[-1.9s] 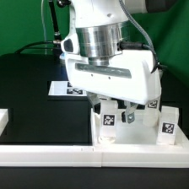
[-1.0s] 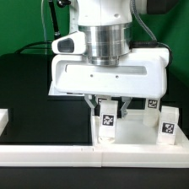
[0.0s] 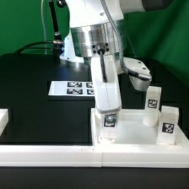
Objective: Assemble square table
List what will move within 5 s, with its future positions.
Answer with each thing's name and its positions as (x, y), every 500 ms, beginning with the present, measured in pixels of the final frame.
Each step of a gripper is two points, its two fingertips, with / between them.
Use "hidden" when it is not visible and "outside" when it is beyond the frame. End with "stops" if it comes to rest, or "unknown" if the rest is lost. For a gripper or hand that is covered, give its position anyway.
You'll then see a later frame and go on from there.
gripper: (110, 114)/(111, 120) (100, 114)/(121, 123) (93, 116)/(126, 119) (99, 115)/(120, 118) (105, 113)/(114, 118) (108, 116)/(108, 121) (102, 114)/(122, 122) (95, 117)/(129, 120) (98, 118)/(120, 120) (104, 116)/(113, 122) (112, 117)/(110, 124)

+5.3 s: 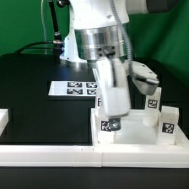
gripper: (111, 116)/(112, 126) (104, 117)/(126, 127) (97, 116)/(132, 120) (92, 117)/(128, 117) (100, 117)/(115, 119) (107, 113)/(110, 120) (108, 111)/(110, 124) (104, 112)/(127, 123) (92, 117)/(128, 120) (96, 118)/(119, 119) (100, 117)/(114, 121)

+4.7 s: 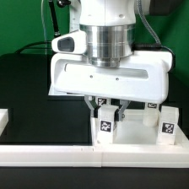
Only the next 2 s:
gripper: (100, 118)/(115, 119) (100, 116)/(111, 121) (107, 115)/(106, 122) (109, 114)/(104, 121) (111, 112)/(101, 126)

